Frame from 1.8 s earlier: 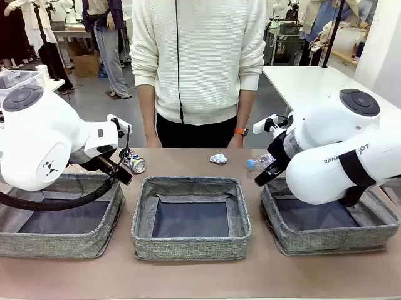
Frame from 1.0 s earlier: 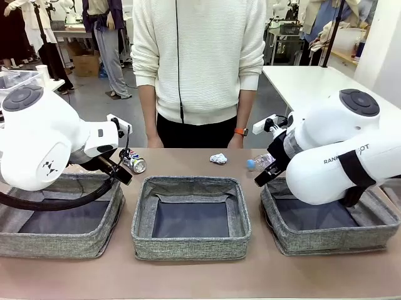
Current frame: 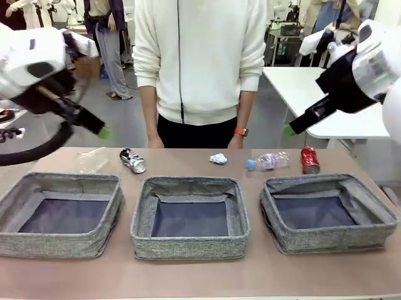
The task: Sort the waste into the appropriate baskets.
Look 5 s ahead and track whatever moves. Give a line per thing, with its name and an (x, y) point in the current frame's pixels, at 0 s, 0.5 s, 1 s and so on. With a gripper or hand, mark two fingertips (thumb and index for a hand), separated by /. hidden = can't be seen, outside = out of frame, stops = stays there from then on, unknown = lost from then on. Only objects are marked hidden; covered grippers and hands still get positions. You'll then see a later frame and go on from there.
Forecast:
hand on the left: (162, 154)/(157, 163) (162, 154)/(157, 163) (161, 154)/(156, 163) (161, 154)/(156, 163) (155, 148)/(147, 158) (139, 134)/(123, 145) (126, 123)/(104, 135) (127, 123)/(106, 135) stops
robot's left gripper: (109, 136)/(83, 121) (104, 145)/(80, 135) outside outside outside outside outside outside (78, 151)/(64, 156) (88, 160)/(72, 159) (87, 148)/(71, 144)
robot's right gripper: (307, 117)/(283, 133) (311, 122)/(287, 132) (386, 127)/(382, 103) (387, 144)/(390, 111) (400, 140)/outside stops

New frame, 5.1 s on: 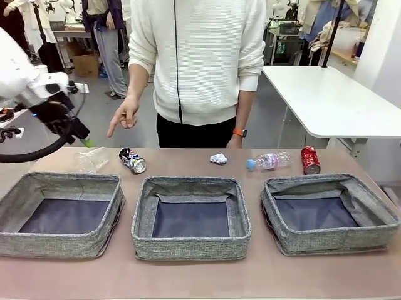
clear plastic cup: (92, 161) (92, 161) (92, 161) (92, 161) (91, 160) (89, 159) (82, 153) (55, 135) (55, 147) (62, 137) (92, 118)
hand on the left: (130, 124)/(108, 136) (130, 124)/(110, 137) (131, 125)/(111, 138) (131, 126)/(111, 138) (131, 126)/(110, 138) (130, 126)/(110, 139) (133, 128)/(116, 139) (142, 138)/(137, 143) (142, 151)/(137, 159) (142, 152)/(137, 160) (148, 152)/(143, 160)
hand on the right: (227, 154)/(231, 162) (227, 154)/(231, 162) (227, 154)/(231, 162) (227, 154)/(231, 162) (227, 154)/(230, 162) (226, 154)/(230, 162) (225, 154)/(229, 162) (221, 153)/(224, 161) (213, 151)/(217, 159) (214, 151)/(218, 159) (220, 152)/(224, 160)
robot's left gripper: (89, 146)/(72, 142) (92, 154)/(76, 150) (95, 165)/(80, 161) (94, 167)/(81, 164) (93, 165)/(85, 163) (91, 164)/(85, 163) (89, 160)/(83, 159) (55, 130)/(44, 132) (63, 154)/(53, 157) (62, 140)/(51, 144) (120, 120)/(100, 122)

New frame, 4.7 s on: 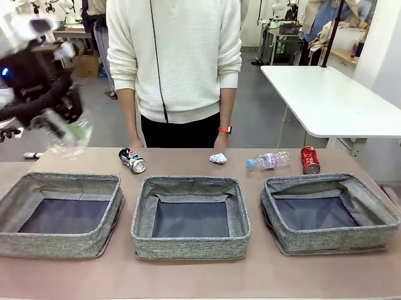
clear plastic cup: (65, 133) (109, 108) (154, 83) (189, 65) (188, 69) (190, 68) (189, 67) (189, 67) (189, 67) (179, 76) (117, 124)
hand on the left: (142, 152)/(137, 160) (152, 152)/(147, 160) (162, 153)/(157, 161) (168, 153)/(163, 161) (160, 153)/(155, 162) (159, 153)/(154, 162) (153, 148)/(144, 157) (137, 135)/(120, 146) (126, 131)/(102, 144) (122, 133)/(95, 146) (122, 133)/(95, 147)
hand on the right: (214, 151)/(218, 159) (224, 153)/(228, 161) (234, 155)/(237, 163) (239, 156)/(242, 164) (229, 156)/(232, 164) stops
robot's left gripper: (75, 138)/(61, 141) (156, 104)/(136, 106) (197, 70)/(177, 72) (205, 69)/(185, 72) (202, 71)/(183, 74) (205, 74)/(186, 77) (205, 73)/(185, 76) (205, 73)/(185, 76) (205, 73)/(185, 76) (205, 74)/(185, 77) (125, 126)/(107, 126)

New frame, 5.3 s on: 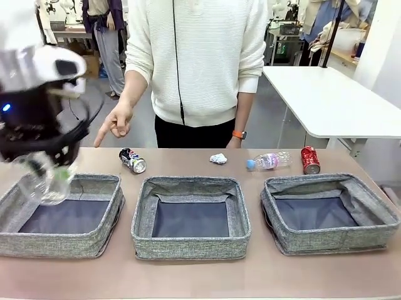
clear plastic cup: (46, 179) (44, 177) (41, 176) (66, 201) (74, 210) stops
hand on the left: (122, 133)/(95, 147) (122, 133)/(96, 147) (123, 133)/(97, 147) (122, 133)/(97, 147) (151, 129)/(151, 134) (145, 147)/(143, 154) (143, 152)/(138, 160) (143, 152)/(138, 160) (157, 152)/(152, 161) (163, 153)/(158, 162) (161, 153)/(156, 162)
hand on the right: (226, 154)/(230, 163) (226, 154)/(230, 163) (226, 154)/(230, 163) (226, 154)/(229, 163) (222, 154)/(225, 162) (211, 151)/(215, 159) (211, 151)/(215, 159) (214, 151)/(218, 159) (223, 152)/(227, 161) (229, 149)/(234, 154) (239, 129)/(251, 139)
robot's left gripper: (63, 180)/(44, 179) (42, 178)/(25, 181) (61, 171)/(31, 179) (62, 167)/(29, 176) (82, 152)/(48, 169) (59, 77)/(55, 122) outside outside outside stops

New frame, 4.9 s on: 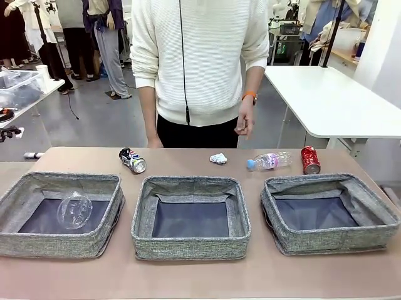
hand on the right: (238, 130)/(247, 139) (243, 126)/(264, 140) (241, 127)/(262, 140) stops
robot's right gripper: (399, 142)/outside (399, 142)/outside (372, 139)/(368, 111) (303, 137)/(289, 136) (313, 144)/(300, 155) (288, 152)/(293, 168) (284, 140)/(290, 155) (277, 152)/(283, 166) (274, 157)/(280, 171) (274, 165)/(276, 170) (275, 164)/(276, 168)

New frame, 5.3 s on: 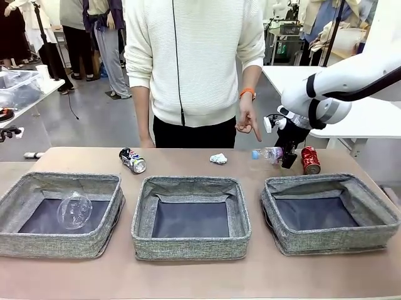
clear plastic bottle with blue cap: (275, 155) (289, 134) (296, 121) (293, 121) (290, 122) (287, 122) (284, 122) (279, 121) (245, 105) (211, 89) (212, 55)
hand on the right: (239, 128)/(261, 141) (232, 140)/(244, 148) (228, 148)/(234, 152) (229, 149)/(234, 154) (229, 150)/(234, 156) (229, 151)/(234, 157) (230, 152)/(234, 159) stops
robot's right gripper: (276, 166)/(276, 166) (285, 158)/(285, 158) (295, 129)/(295, 129) (294, 133)/(294, 133) (285, 134)/(285, 134) (285, 134)/(285, 134) (282, 136)/(282, 136) (273, 135)/(273, 135) (251, 129)/(251, 129) (202, 106)/(202, 106) (202, 73)/(202, 73)

